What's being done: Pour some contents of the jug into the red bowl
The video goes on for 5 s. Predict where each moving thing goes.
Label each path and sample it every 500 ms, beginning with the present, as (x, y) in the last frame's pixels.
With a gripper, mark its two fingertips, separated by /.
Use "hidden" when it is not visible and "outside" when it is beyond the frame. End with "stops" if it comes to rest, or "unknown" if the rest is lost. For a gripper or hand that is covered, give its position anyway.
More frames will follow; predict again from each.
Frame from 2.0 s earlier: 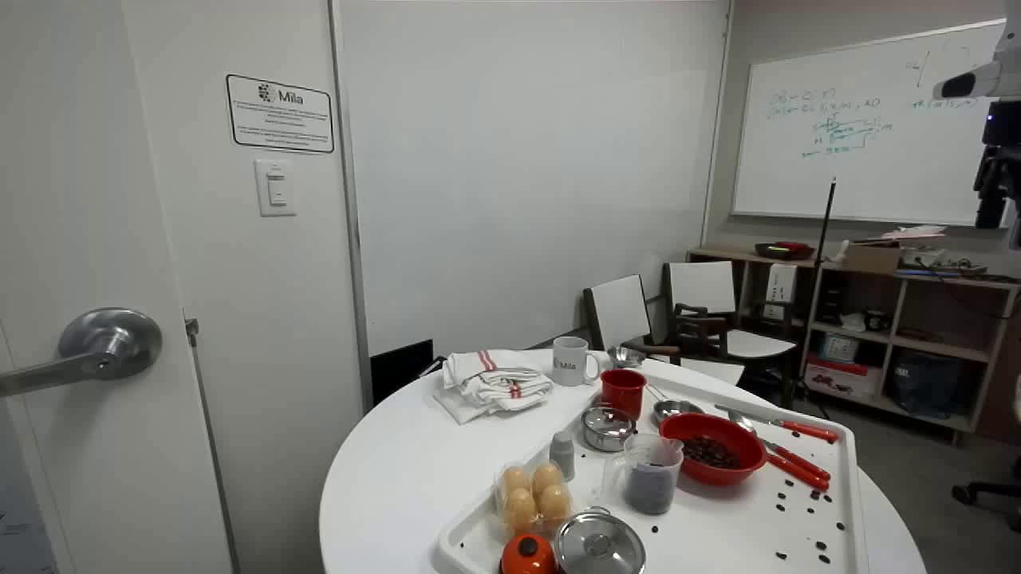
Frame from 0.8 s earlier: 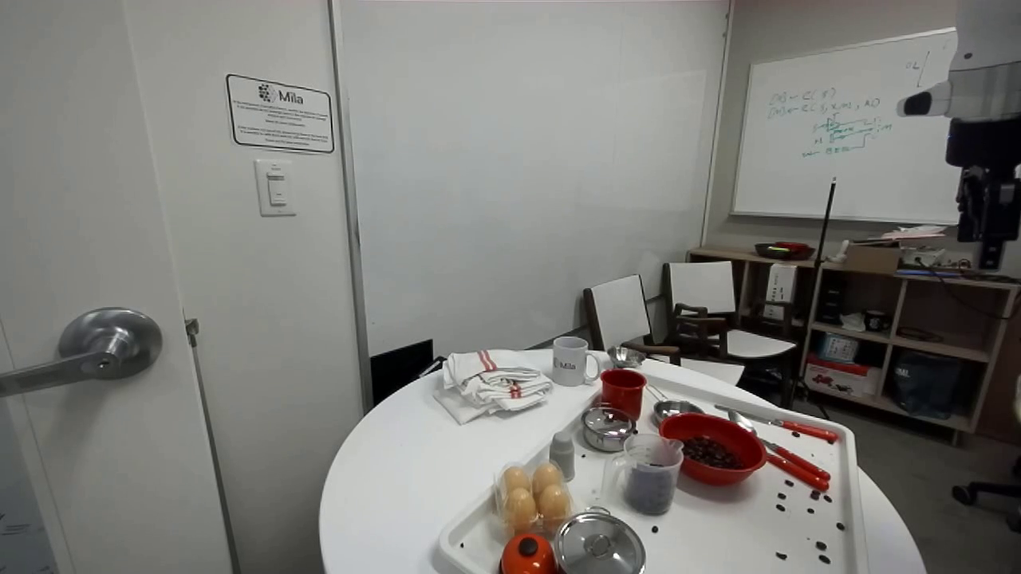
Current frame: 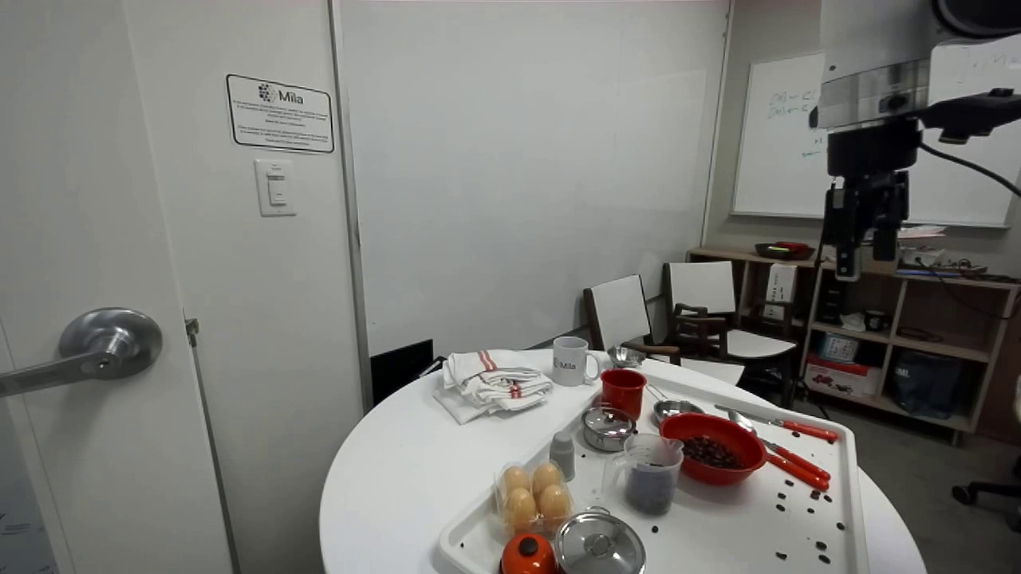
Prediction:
gripper: (880, 260)/(847, 279) (818, 280)/(757, 287) (761, 306)/(690, 307) (727, 312)/(656, 311) (725, 319)/(655, 316) (702, 360)/(638, 347) (647, 413)/(603, 382) (639, 425)/(611, 388) (667, 439)/(622, 410) (664, 430)/(619, 406) (657, 450)/(615, 426)

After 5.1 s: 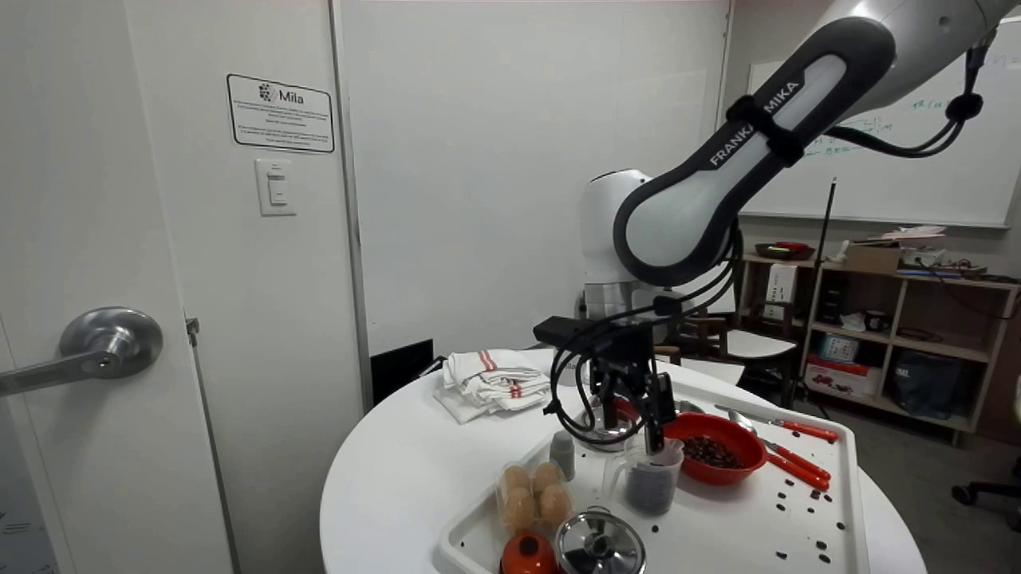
clear plastic measuring jug: (648, 474) (648, 474) (647, 474) (644, 471) (639, 427) (647, 386) (656, 370) (669, 354) (687, 337) (706, 321) (714, 313)
gripper: (653, 453)/(611, 428) (647, 464)/(607, 438) (639, 473)/(610, 452) (624, 472)/(612, 464) (613, 428)/(602, 421) (627, 370)/(618, 366) (643, 346)/(631, 345) (658, 317)/(643, 319) (683, 297)/(667, 300) (706, 283)/(689, 287) (718, 276)/(699, 280)

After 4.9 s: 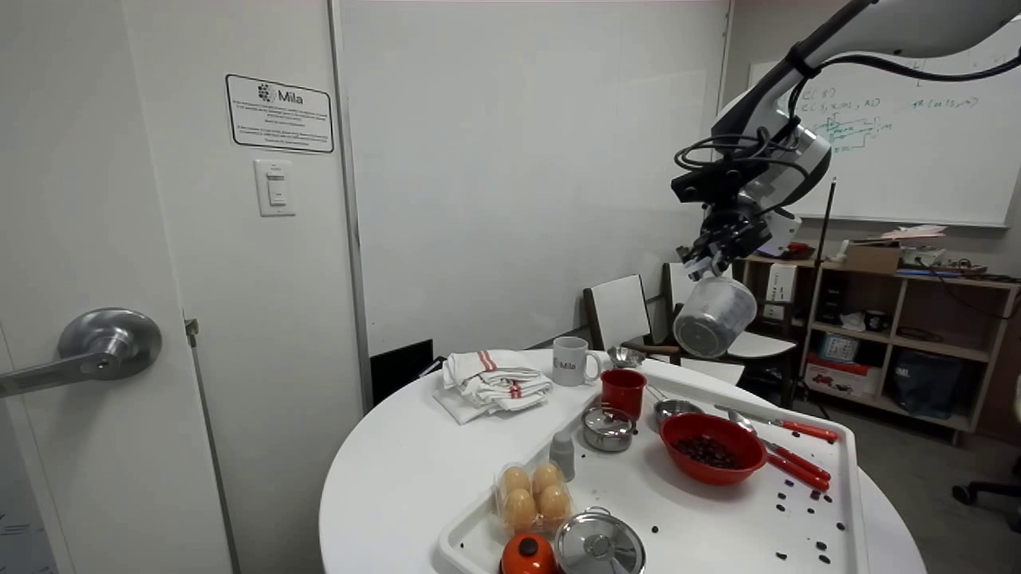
clear plastic measuring jug: (713, 314) (716, 309) (718, 311) (717, 311) (716, 312) (712, 314) (694, 295) (686, 284) (678, 272) (676, 263) (678, 256)
gripper: (717, 276)/(698, 281) (725, 269)/(704, 274) (725, 272)/(705, 277) (722, 270)/(703, 275) (721, 274)/(702, 279) (717, 279)/(699, 283) (700, 262)/(684, 266) (691, 249)/(675, 254) (687, 240)/(672, 245) (689, 230)/(673, 235) (691, 224)/(674, 229)

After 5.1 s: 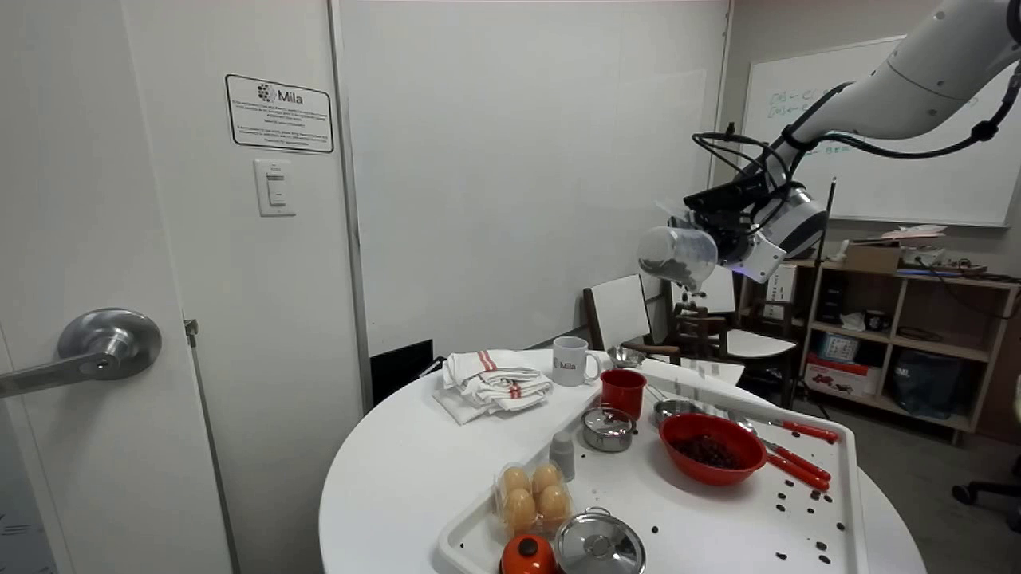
clear plastic measuring jug: (678, 254) (682, 256) (693, 271) (703, 295) (708, 333) (687, 380) (654, 400) (668, 424) (681, 448) (699, 473) (722, 499)
gripper: (691, 223)/(674, 228) (693, 225)/(677, 231) (702, 239)/(686, 245) (707, 256)/(691, 263) (710, 297)/(692, 304) (689, 349)/(670, 352) (642, 374)/(627, 369) (639, 395)/(625, 387) (673, 434)/(657, 426) (708, 472)/(688, 465) (737, 491)/(714, 484)

